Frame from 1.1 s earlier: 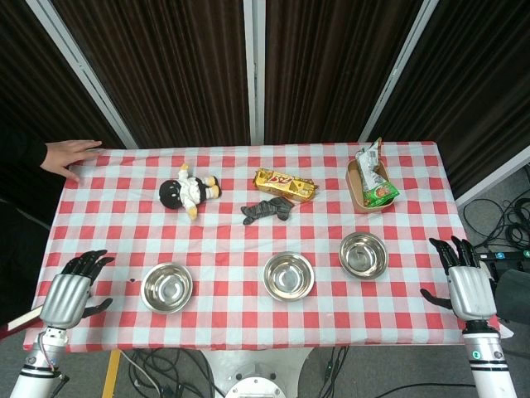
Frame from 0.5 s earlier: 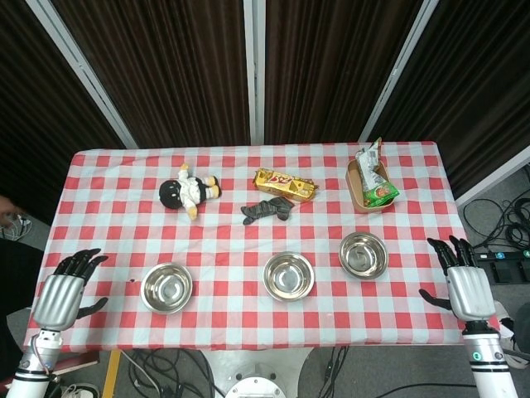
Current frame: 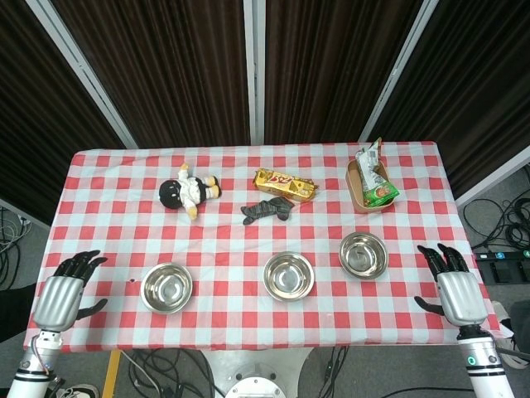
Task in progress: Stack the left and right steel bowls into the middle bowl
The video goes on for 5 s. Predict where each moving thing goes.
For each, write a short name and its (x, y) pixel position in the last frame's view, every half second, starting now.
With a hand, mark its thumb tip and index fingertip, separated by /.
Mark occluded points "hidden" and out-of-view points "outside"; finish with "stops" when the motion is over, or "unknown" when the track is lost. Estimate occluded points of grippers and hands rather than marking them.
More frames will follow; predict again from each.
steel bowl: (364, 255) (364, 255) (364, 255) (363, 255) (362, 253) (349, 254) (314, 263) (291, 271) (287, 275) stops
left robot hand: (107, 299)/(108, 259) (103, 302)/(103, 261) (97, 302)/(97, 261) (95, 301)/(94, 260) (94, 301)/(94, 260) (93, 300)/(91, 259) (88, 299)/(85, 258) (86, 299)/(82, 258) (105, 306)/(107, 265) (144, 320)/(156, 283) (160, 321)/(176, 292)
right robot hand: (415, 297)/(417, 246) (396, 297)/(387, 261) (375, 287)/(363, 256) (364, 281)/(354, 256) (362, 278)/(354, 256) (351, 278)/(345, 257) (318, 287)/(310, 268) (309, 291)/(296, 268) (346, 281)/(330, 240) (390, 262)/(390, 210) (393, 259)/(393, 209)

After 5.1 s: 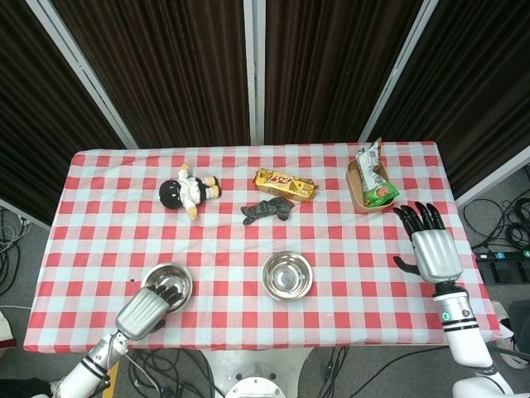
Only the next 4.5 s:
steel bowl: (166, 288) (166, 288) (166, 288) (171, 289) (174, 286) (222, 271) (257, 267) (274, 270) (285, 273) (289, 273)
left robot hand: (165, 322)/(181, 294) (160, 316)/(173, 295) (163, 312)/(174, 295) (170, 311)/(181, 297) (172, 309)/(181, 294) (218, 295)/(229, 279) (253, 292)/(265, 274) (271, 294)/(283, 276) (280, 297)/(292, 280) (282, 297)/(295, 281)
right robot hand: (394, 258)/(393, 208) (390, 257)/(389, 209) (393, 258)/(391, 210) (393, 259)/(392, 211) (394, 259)/(393, 211) (403, 249)/(409, 198) (411, 244)/(424, 191) (416, 242)/(435, 188) (419, 242)/(440, 187) (419, 242)/(440, 187)

